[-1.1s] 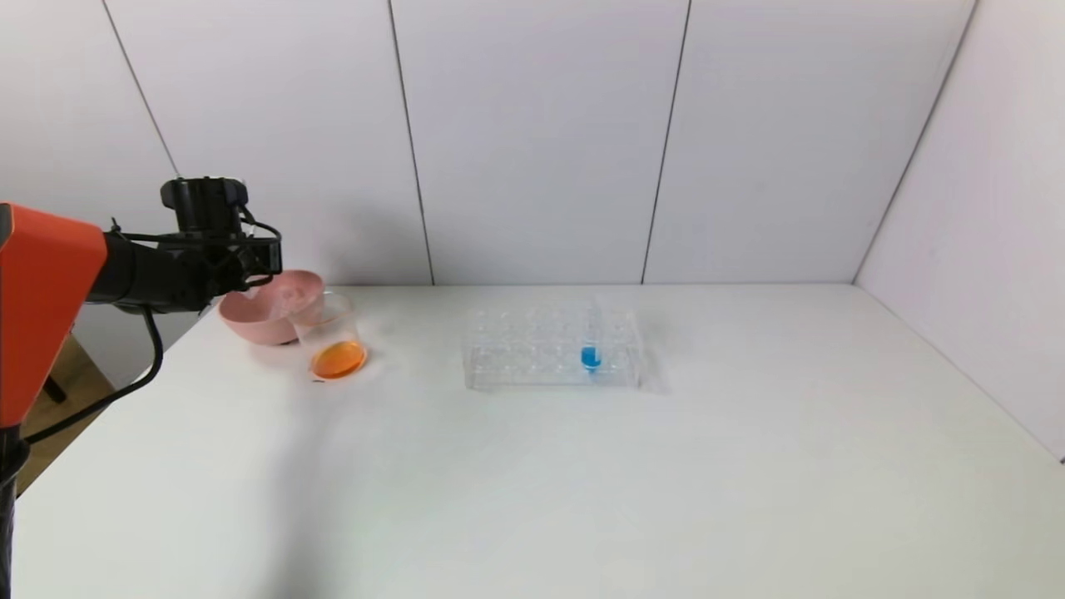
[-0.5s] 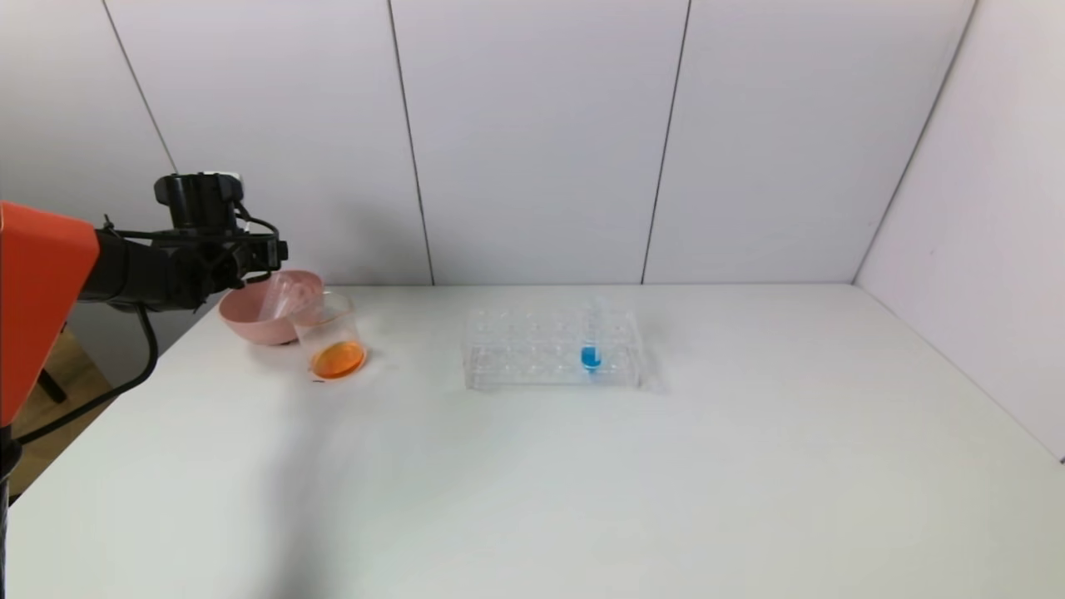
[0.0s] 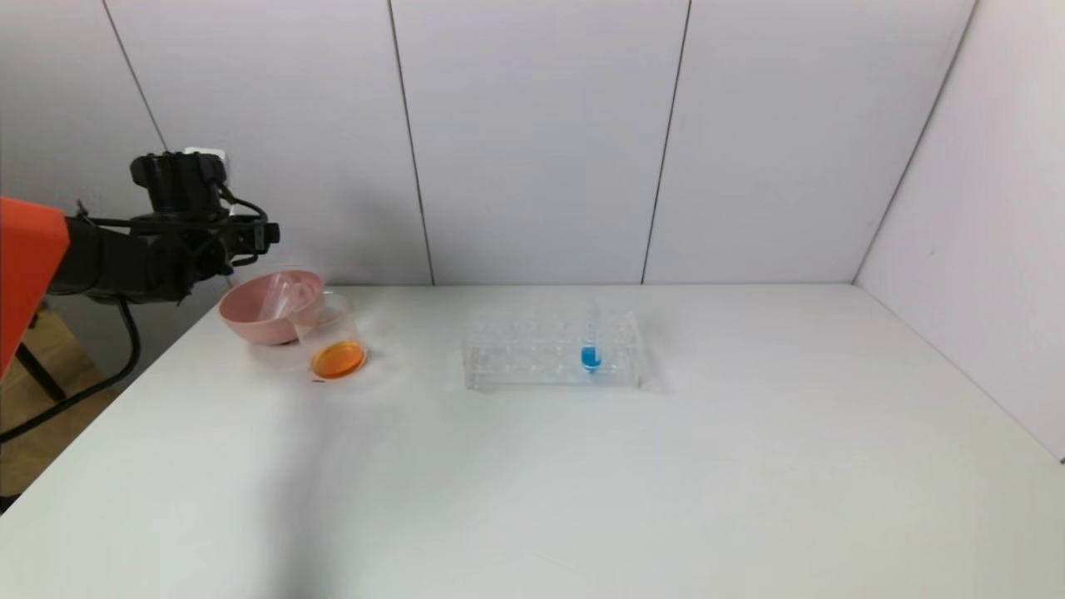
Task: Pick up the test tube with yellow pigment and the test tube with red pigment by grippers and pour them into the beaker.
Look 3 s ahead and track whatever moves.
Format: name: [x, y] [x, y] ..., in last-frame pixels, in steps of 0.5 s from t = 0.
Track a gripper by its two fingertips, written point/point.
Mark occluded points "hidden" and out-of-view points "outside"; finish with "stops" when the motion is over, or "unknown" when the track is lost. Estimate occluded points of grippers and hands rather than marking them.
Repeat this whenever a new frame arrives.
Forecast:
robot's left gripper: [191, 224]/[268, 225] [172, 179]/[258, 188] [84, 141]/[201, 157] outside/[22, 252] outside/[10, 593] outside outside

